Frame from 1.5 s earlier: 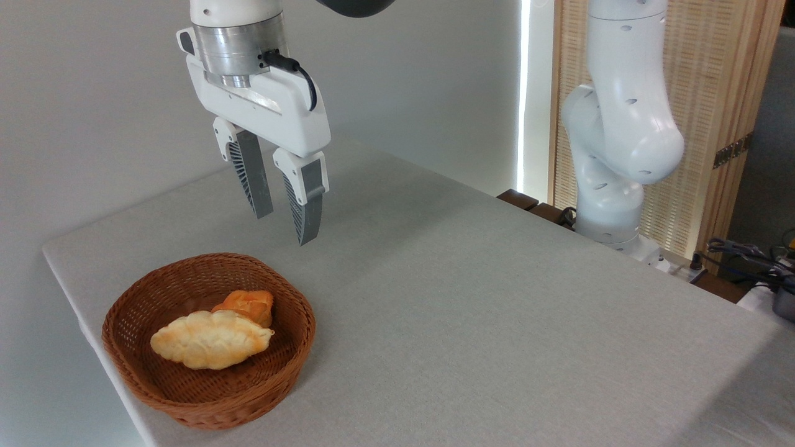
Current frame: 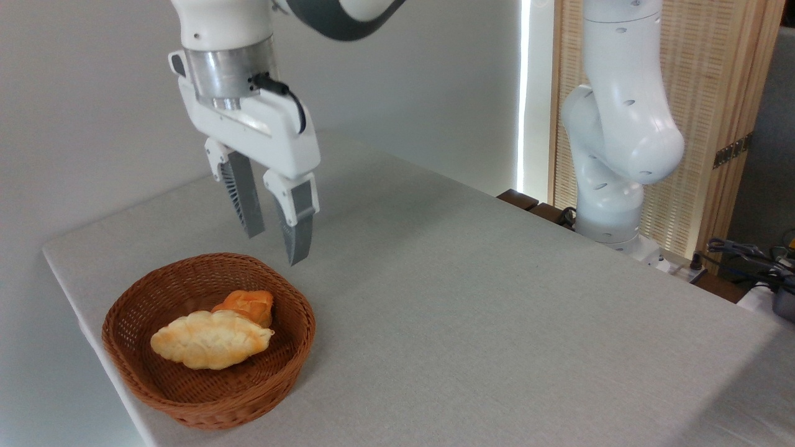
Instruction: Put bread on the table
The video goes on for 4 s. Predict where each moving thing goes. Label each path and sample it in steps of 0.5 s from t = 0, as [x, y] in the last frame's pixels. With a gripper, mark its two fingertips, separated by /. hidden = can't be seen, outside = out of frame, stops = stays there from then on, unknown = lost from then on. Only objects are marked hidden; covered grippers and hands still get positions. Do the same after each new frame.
long pale bread: [211, 339] [209, 341] [206, 344] [204, 350] [205, 349] [207, 342] [226, 308] [292, 248] [335, 249]
round orange bun: [244, 313] [237, 311] [231, 309] [220, 314] [220, 314] [235, 308] stops
robot gripper: [255, 235]/[297, 262] [225, 276]/[258, 311] [195, 317]/[220, 360] [188, 327]/[209, 370] [189, 333]/[206, 365] [191, 332]/[205, 353] [209, 297]/[223, 317] [271, 239]/[291, 258] [310, 241]/[334, 260]

